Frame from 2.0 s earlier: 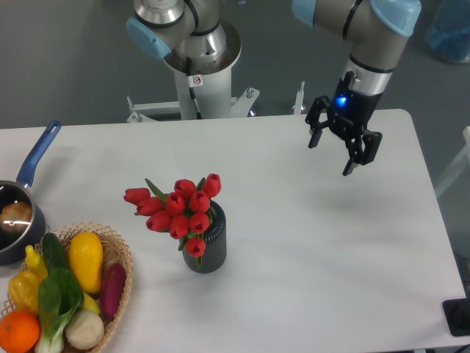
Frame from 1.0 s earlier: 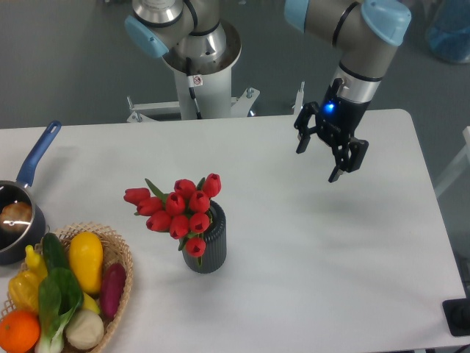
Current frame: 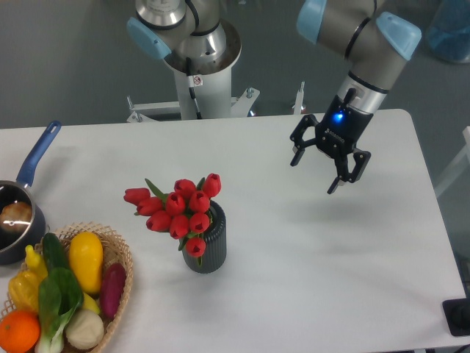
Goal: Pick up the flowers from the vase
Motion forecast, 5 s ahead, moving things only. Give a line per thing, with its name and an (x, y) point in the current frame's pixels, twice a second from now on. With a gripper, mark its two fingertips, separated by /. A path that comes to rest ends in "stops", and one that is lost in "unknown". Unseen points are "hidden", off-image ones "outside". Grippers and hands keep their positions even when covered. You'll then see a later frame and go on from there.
gripper: (328, 192)/(294, 167) (325, 197)/(290, 171) (293, 192)/(257, 165) (272, 199)/(237, 170) (252, 206)/(220, 174) (237, 211)/(207, 178) (231, 212)/(202, 179) (228, 213)/(200, 179) (221, 216)/(193, 182) (211, 222)/(184, 187) (209, 224)/(182, 188)

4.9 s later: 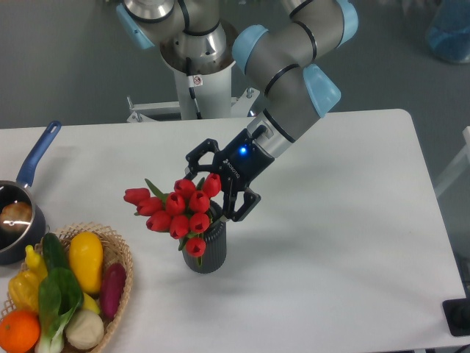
bouquet of red tulips: (181, 212) (180, 211) (177, 208) (177, 206) (180, 205) (176, 203) (177, 187) (169, 172) (159, 159) (162, 150) (172, 143)
gripper: (209, 224)/(182, 188) (205, 223)/(183, 193) (202, 221)/(185, 197) (203, 218)/(190, 201) (205, 218)/(192, 201) (201, 215)/(187, 198) (204, 202)/(189, 185) (195, 189)/(179, 172) (187, 177)/(172, 161) (182, 166)/(166, 149) (188, 160)/(171, 144)

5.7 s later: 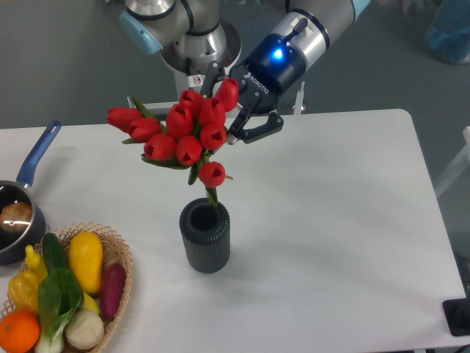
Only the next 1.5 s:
bouquet of red tulips: (185, 134) (198, 132) (212, 131) (225, 129)
gripper: (213, 151)/(194, 134) (225, 149)/(205, 133) (237, 147)/(218, 132) (246, 146)/(227, 131)

